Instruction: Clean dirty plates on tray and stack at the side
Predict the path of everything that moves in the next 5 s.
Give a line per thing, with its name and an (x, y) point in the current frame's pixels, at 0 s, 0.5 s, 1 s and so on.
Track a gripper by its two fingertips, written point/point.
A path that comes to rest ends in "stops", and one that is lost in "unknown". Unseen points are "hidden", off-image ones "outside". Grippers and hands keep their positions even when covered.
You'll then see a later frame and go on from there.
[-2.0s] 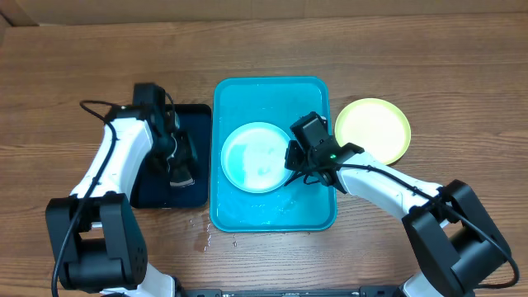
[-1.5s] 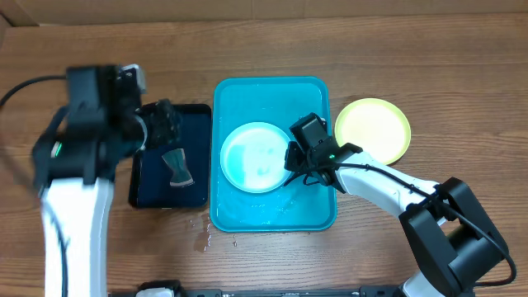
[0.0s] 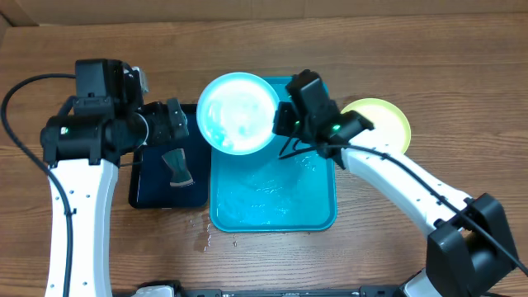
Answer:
light blue plate: (238, 113) (204, 102) (169, 90) (148, 79) (147, 70) (153, 60) (177, 68) (210, 88) (286, 78) (371, 110) (372, 120)
robot's left gripper: (141, 135)/(184, 120) (169, 151)/(210, 138) (131, 185)/(182, 177) (129, 189)/(180, 180) stops
robot's right gripper: (279, 119)/(279, 119) (235, 132)/(236, 132) (203, 88)/(203, 88) (199, 65)/(199, 65) (200, 61)/(200, 61) (210, 56)/(210, 56) (220, 62)/(220, 62) (256, 88)/(256, 88) (330, 86)/(330, 86) (413, 125)/(413, 125) (412, 144)/(412, 145)

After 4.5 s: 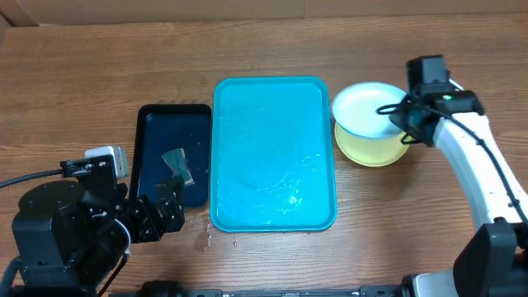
light blue plate: (371, 110) (372, 120) (372, 131) stops
robot's left gripper: (129, 190)/(180, 180) (129, 189)/(180, 180) (129, 190)/(180, 181) (129, 190)/(180, 181) (129, 190)/(180, 181) (129, 190)/(180, 180) (130, 190)/(181, 181) (83, 234)/(144, 228) (68, 272)/(130, 266) (68, 197)/(131, 201) (110, 163)/(162, 166)
robot's right gripper: (413, 125)/(413, 125) (412, 144)/(412, 145) (400, 141)/(414, 151) (374, 139)/(408, 157) (361, 130)/(396, 138) stops

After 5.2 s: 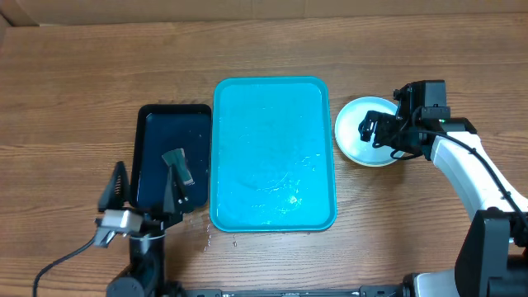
robot's left gripper: (125, 161)/(172, 163) (149, 176)/(191, 174) stops
robot's right gripper: (361, 130)/(396, 138) (361, 130)/(396, 138) (361, 130)/(396, 138) (361, 130)/(396, 138) (361, 130)/(396, 138) (361, 129)/(396, 138) (382, 101)/(424, 107) (421, 107)/(477, 110) (431, 148)/(494, 141) (410, 163)/(468, 149) (395, 161)/(444, 150)

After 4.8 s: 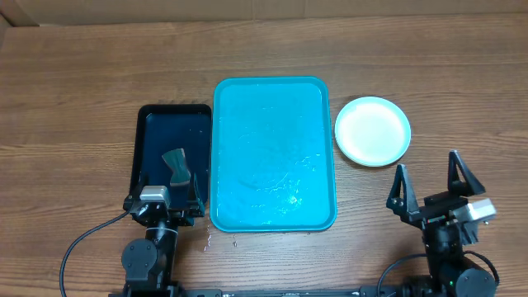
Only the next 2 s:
robot's right gripper: (397, 162)/(448, 149) (389, 161)/(434, 155) (386, 165)/(429, 165) stops

